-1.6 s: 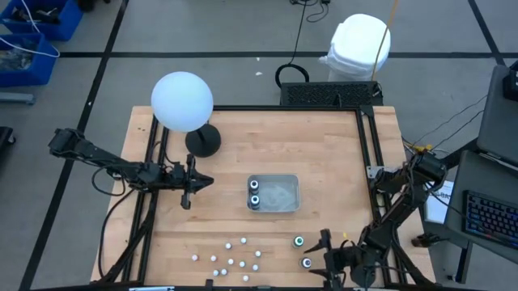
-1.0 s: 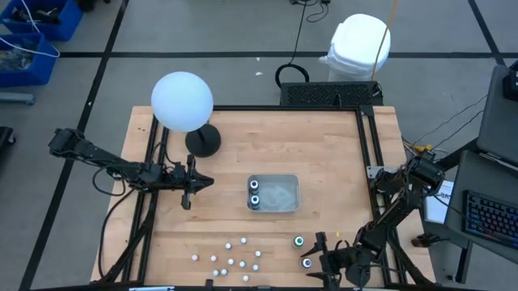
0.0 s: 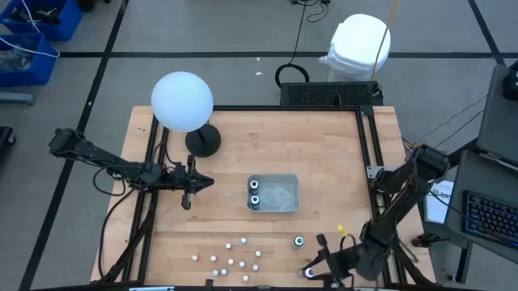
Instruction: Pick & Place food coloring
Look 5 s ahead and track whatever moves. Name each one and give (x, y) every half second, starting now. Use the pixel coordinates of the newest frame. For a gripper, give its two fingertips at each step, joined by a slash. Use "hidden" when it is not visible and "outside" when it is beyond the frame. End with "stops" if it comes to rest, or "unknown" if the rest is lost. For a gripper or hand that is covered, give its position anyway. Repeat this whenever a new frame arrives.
blue food coloring bottle: (308, 272) (288, 224) (273, 194) (267, 190) (267, 186) stops
robot's right gripper: (306, 278)/(303, 270) (284, 224)/(283, 216) (268, 191)/(269, 184) (260, 189)/(261, 182) (262, 184)/(264, 177) (260, 182)/(262, 177) (259, 182)/(261, 177) (259, 183)/(261, 178) (257, 184)/(260, 177) (257, 181)/(260, 172) (277, 197)/(279, 185)

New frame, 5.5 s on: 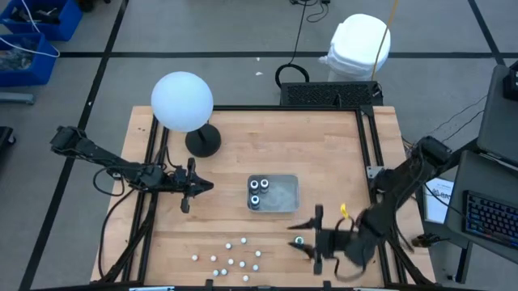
green food coloring bottle: (298, 242) (298, 242) (298, 242) (298, 242) (298, 242) (298, 242) (298, 242) (298, 242) (293, 240) (275, 229) (269, 201)
robot's right gripper: (287, 242)/(288, 228) (291, 262)/(290, 248) (289, 254)/(290, 234) (297, 252)/(296, 233) (296, 249)/(295, 230) (297, 251)/(296, 233) (297, 250)/(296, 232) (297, 247)/(296, 234) (295, 246)/(294, 239) (271, 226)/(271, 219) (268, 201)/(270, 194)

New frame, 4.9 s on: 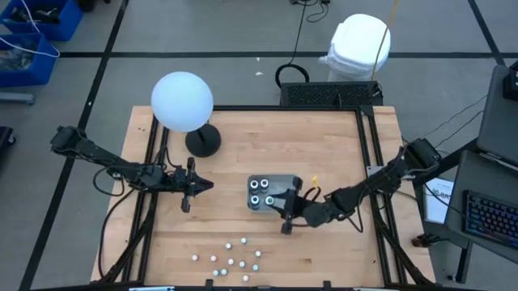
robot's left gripper: (215, 184)/(215, 186) (215, 184)/(215, 186) (215, 184)/(215, 186) (215, 184)/(215, 186) (215, 184)/(215, 186) (215, 184)/(215, 186) (215, 184)/(215, 187) (215, 184)/(215, 186) (215, 181)/(215, 183) (215, 183)/(215, 185) (217, 221)/(217, 223)
robot's right gripper: (267, 203)/(269, 197) (269, 198)/(271, 192) (265, 197)/(267, 192) (262, 199)/(264, 193) (262, 201)/(264, 192) (260, 202)/(264, 190) (280, 211)/(280, 201) (305, 196)/(305, 195) (317, 188)/(317, 188) stops

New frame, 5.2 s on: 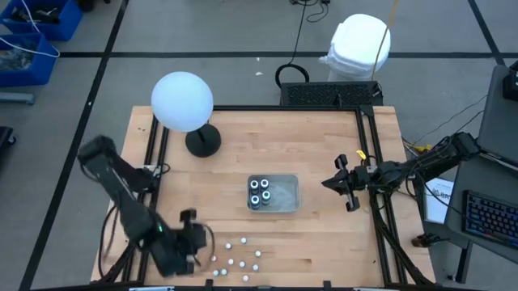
robot's left gripper: (209, 243)/(209, 246) (199, 249)/(199, 252) (195, 258)/(197, 271) (191, 249)/(194, 264) (194, 249)/(197, 262) (194, 250)/(196, 261) (194, 250)/(196, 259) (194, 251)/(196, 260) (195, 255)/(197, 264) stops

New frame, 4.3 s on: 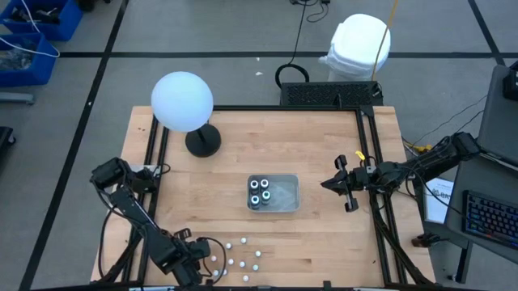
robot's left gripper: (195, 256)/(197, 263) (195, 256)/(196, 264) (195, 258)/(195, 261) (205, 257)/(205, 260) (244, 228)/(244, 231) (280, 201)/(279, 204) (289, 184)/(288, 186) (284, 188)/(284, 190) (279, 185)/(279, 189) stops

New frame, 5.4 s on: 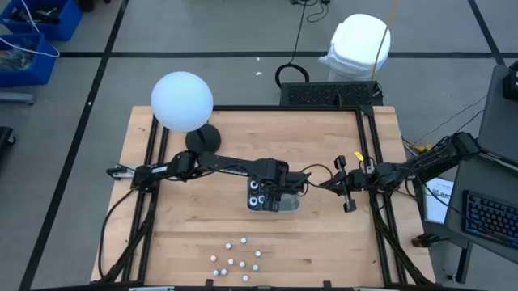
robot's left gripper: (277, 183)/(276, 193) (273, 202)/(269, 215) (231, 234)/(229, 248) (215, 248)/(213, 260) (216, 251)/(214, 264) (212, 251)/(210, 264) (214, 254)/(213, 265) (213, 257)/(212, 261) (217, 245)/(217, 248) (248, 219)/(247, 223) (276, 208)/(275, 212)

